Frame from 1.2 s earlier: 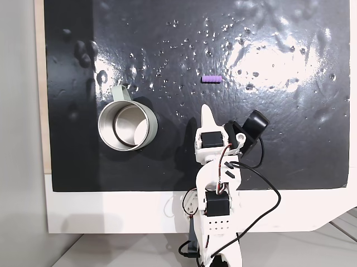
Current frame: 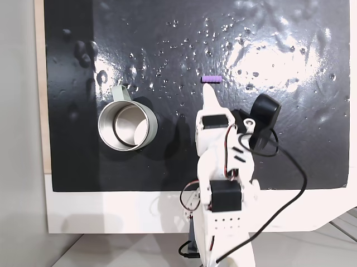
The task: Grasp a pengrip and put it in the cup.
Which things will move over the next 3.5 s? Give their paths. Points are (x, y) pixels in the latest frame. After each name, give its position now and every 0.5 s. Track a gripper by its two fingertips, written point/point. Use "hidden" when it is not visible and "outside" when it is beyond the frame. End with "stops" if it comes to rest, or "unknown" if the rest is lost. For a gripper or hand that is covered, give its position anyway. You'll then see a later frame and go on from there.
gripper: (210, 99)/(210, 87) (221, 80)/(227, 61) (219, 83)/(223, 65) (218, 82)/(220, 74) (226, 65)/(226, 65) (241, 58)/(242, 57) (188, 75)/(187, 75) (137, 112)/(136, 111)

